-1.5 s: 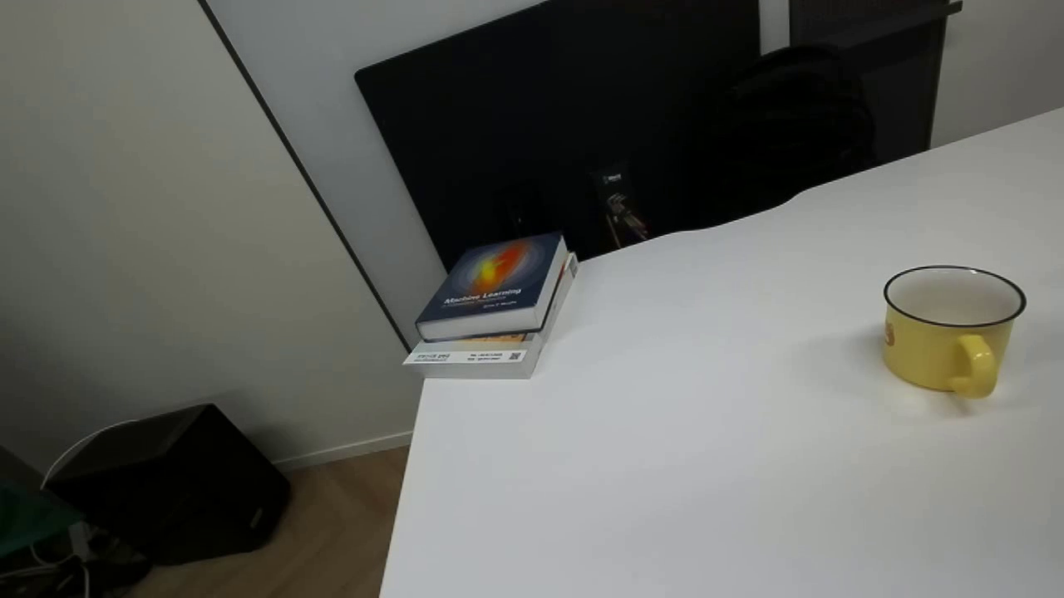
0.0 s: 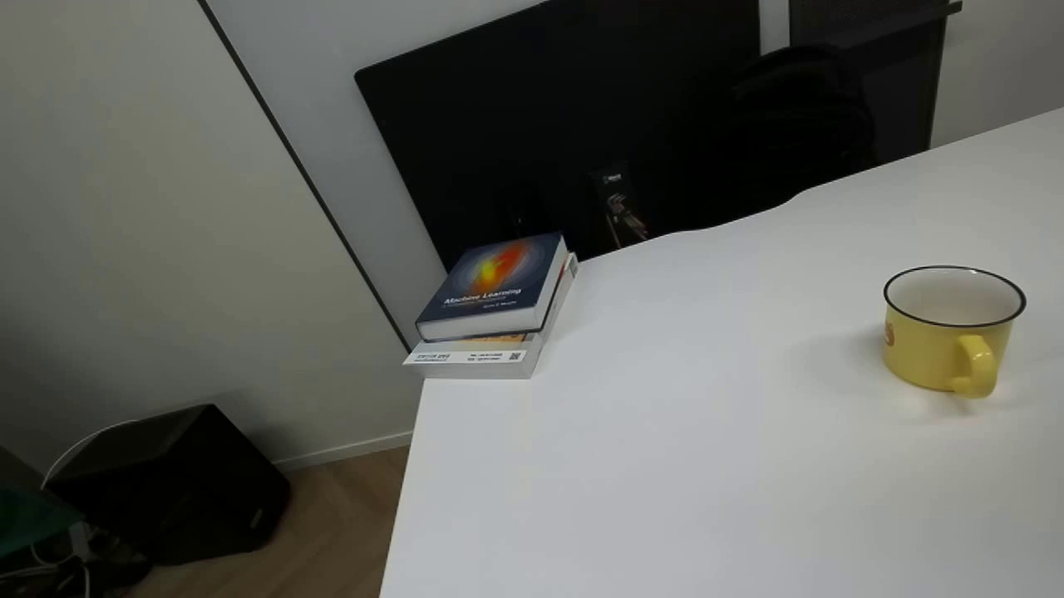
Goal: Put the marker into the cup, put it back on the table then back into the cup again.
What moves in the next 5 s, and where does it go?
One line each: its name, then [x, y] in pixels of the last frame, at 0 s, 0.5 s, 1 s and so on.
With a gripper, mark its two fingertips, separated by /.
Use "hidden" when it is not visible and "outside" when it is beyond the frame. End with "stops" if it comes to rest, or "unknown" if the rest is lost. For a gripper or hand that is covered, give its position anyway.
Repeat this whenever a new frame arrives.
white marker with blue cap: hidden hidden hidden hidden hidden [1036, 150] [961, 180] [931, 206] [955, 226] [935, 245] [905, 266]
black robot gripper: outside outside outside outside outside outside [936, 181]/[934, 165] [907, 205]/[907, 188] [932, 223]/[932, 206] [913, 241]/[913, 225] [884, 264]/[885, 248]

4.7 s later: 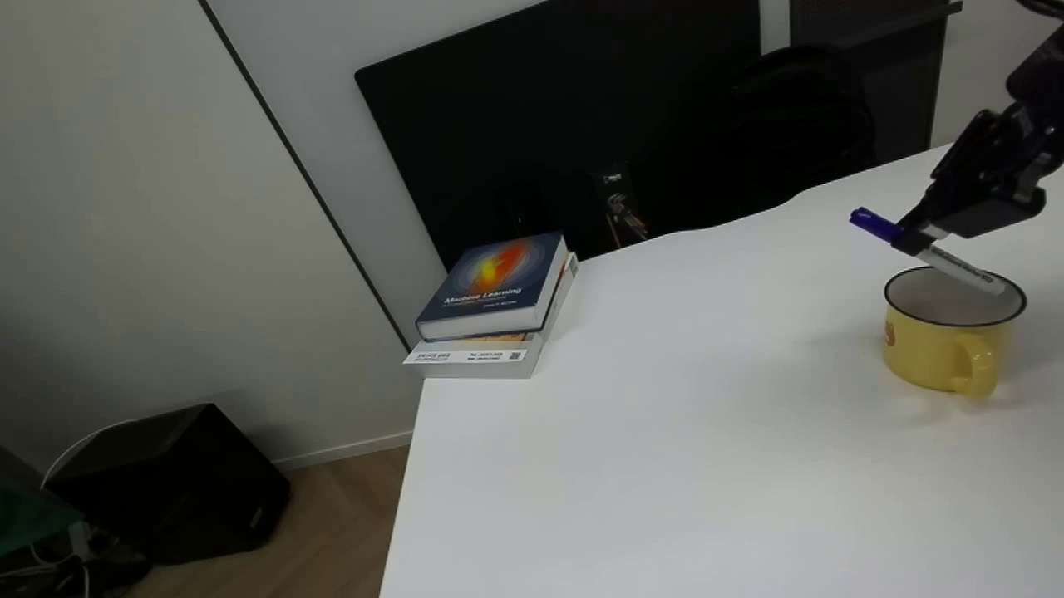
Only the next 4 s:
white marker with blue cap: [928, 251] [893, 274] [918, 282] [933, 314] stops
black robot gripper: [906, 248]/[906, 231] [873, 272]/[875, 256] [899, 281]/[899, 264] [932, 295]/[932, 256] [987, 291]/[992, 224] outside outside outside outside

